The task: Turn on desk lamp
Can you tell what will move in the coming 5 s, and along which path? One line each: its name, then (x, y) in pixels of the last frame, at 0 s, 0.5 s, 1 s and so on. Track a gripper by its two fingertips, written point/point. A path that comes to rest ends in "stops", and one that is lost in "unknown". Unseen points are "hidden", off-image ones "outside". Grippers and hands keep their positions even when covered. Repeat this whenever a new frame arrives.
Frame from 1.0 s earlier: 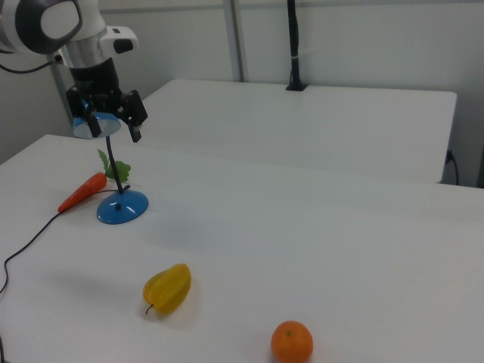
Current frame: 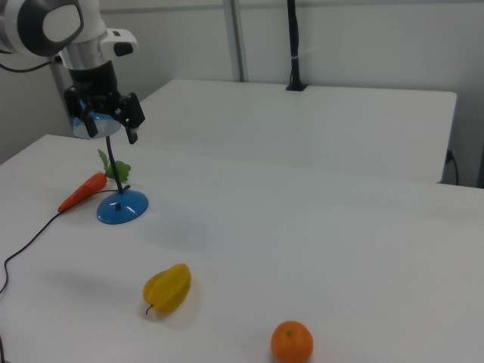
robot gripper: (92, 137)/(132, 144) (102, 143)/(125, 147) (111, 149)/(117, 150) (112, 163)/(116, 163) (111, 177)/(115, 177) (113, 187)/(116, 187) (115, 197)/(118, 197) (116, 206)/(119, 206) stops

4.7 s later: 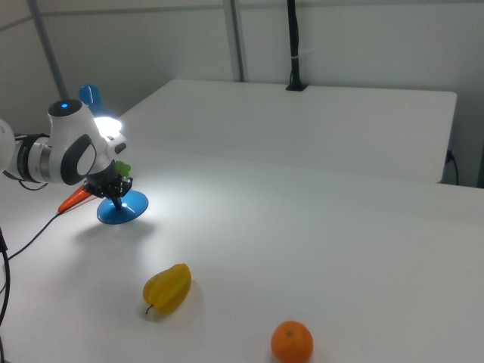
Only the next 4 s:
robot gripper: (117, 207)/(120, 207) (115, 204)/(118, 205) (109, 199)/(118, 200) (96, 187)/(118, 190) (83, 175)/(119, 179) (77, 157)/(114, 166) (78, 143)/(114, 154) (88, 139)/(126, 148) (97, 135)/(138, 143)

